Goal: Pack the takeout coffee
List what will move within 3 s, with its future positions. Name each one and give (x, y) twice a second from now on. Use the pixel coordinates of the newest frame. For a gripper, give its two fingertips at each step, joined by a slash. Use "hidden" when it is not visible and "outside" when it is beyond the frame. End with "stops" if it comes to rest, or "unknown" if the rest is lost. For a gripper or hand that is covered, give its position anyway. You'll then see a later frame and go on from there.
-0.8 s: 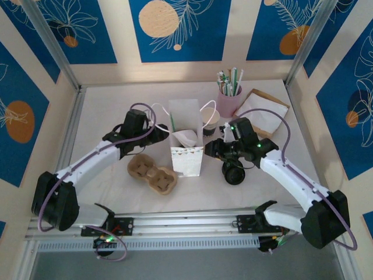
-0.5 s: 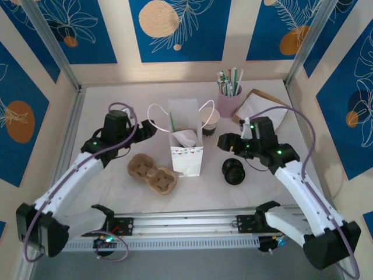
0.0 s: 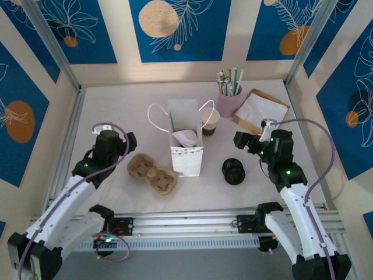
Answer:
robot's left gripper: (108, 143)/(129, 135) (101, 141)/(123, 138) (100, 142)/(121, 140) (108, 135)/(129, 134) stops
robot's right gripper: (238, 133)/(257, 135) (245, 134)/(265, 136) (243, 133)/(262, 136) (233, 134)/(251, 132) (235, 130)/(253, 128) stops

